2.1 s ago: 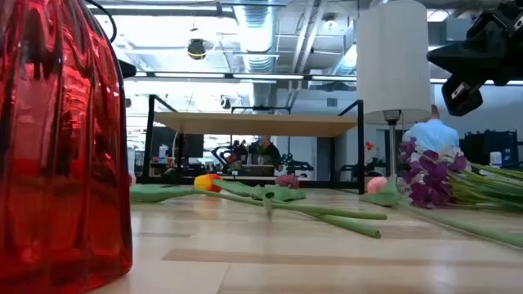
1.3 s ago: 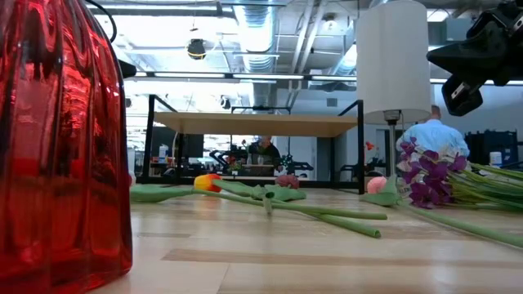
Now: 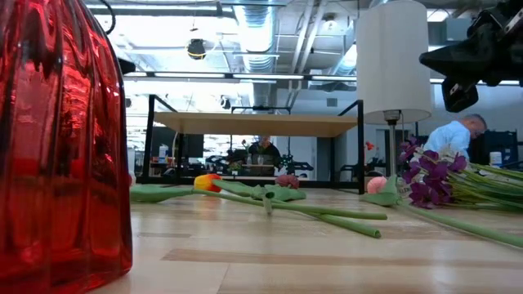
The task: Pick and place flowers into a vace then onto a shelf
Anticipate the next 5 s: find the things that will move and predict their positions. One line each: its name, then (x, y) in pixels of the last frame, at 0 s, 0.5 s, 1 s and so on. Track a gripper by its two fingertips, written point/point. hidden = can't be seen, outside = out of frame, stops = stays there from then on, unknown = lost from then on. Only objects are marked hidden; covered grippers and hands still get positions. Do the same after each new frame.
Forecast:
clear glass vase: hidden hidden hidden hidden hidden hidden hidden hidden (520, 26) (520, 55) (402, 44)
robot's left gripper: (133, 65)/(133, 65) (128, 13)/(128, 13) outside outside outside outside outside stops
robot's right gripper: (419, 59)/(419, 59) outside outside outside outside outside outside outside outside outside outside

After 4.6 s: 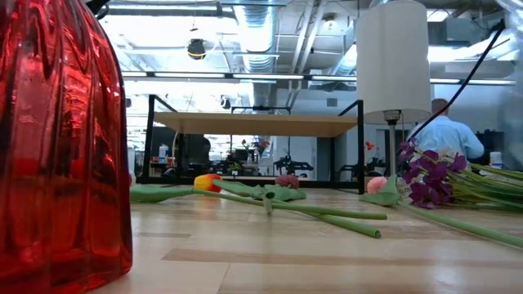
clear glass vase: (521, 61) (372, 40) (287, 40) (295, 72) (298, 92) stops
robot's left gripper: outside outside outside outside outside outside outside outside outside outside (120, 14)/(120, 14)
robot's right gripper: outside outside (278, 20)/(284, 25) (293, 59)/(299, 62) (293, 80)/(298, 82) (290, 82)/(300, 85) (301, 71)/(314, 75) (321, 27)/(334, 38) outside/(416, 2) outside outside

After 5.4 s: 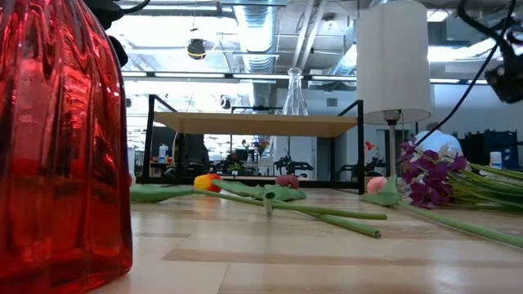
purple flower bunch: (464, 179) (461, 178) (434, 124) (408, 69) (386, 32) (369, 21) (358, 18) (341, 15) (320, 4) hidden (288, 8)
white flower bunch: (474, 180) (472, 180) (465, 175) (458, 171) (450, 170) (442, 175) (442, 178) (445, 183) (421, 192) (396, 195) (396, 195)
pink tulip: (429, 212) (429, 212) (414, 215) (399, 217) (389, 218) (385, 219) stops
robot's left gripper: (119, 13)/(119, 13) (117, 12)/(117, 12) (117, 12)/(117, 12) (118, 10)/(118, 10) outside outside outside outside outside outside outside

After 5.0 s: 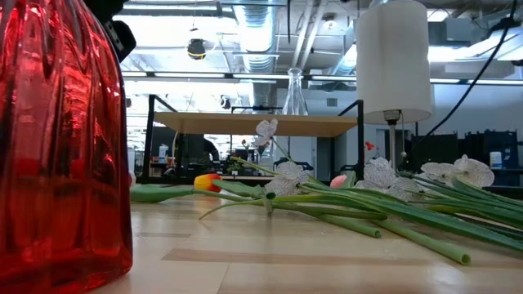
purple flower bunch: (288, 8) (285, 15) (289, 16) (293, 27) (294, 42) (295, 49) stops
robot's right gripper: outside (283, 27)/(283, 27) (288, 29)/(288, 29) (290, 40)/(291, 40) (289, 48)/(297, 49) (288, 40)/(301, 43) outside outside outside outside outside

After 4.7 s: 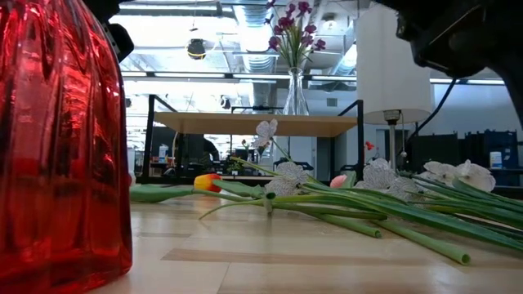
white flower bunch: (396, 195) (396, 197) (388, 186) (325, 91) hidden hidden hidden hidden hidden hidden (298, 12)
pink tulip: (382, 219) (382, 219) (376, 219) (369, 219) stops
robot's right gripper: outside outside (513, 261)/(516, 262) outside outside outside outside outside outside (295, 4)/(295, 4) (294, 15)/(294, 15)

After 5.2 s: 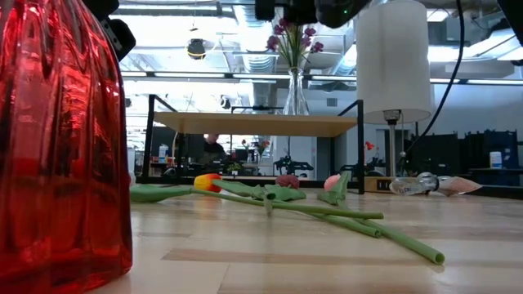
white flower bunch: (298, 12) (300, 21) (302, 29) (302, 34) stops
robot's right gripper: (296, 24)/(296, 24) (303, 36)/(304, 36) (297, 35)/(306, 35) (287, 28)/(309, 28) (279, 11)/(303, 13) outside outside outside outside outside outside

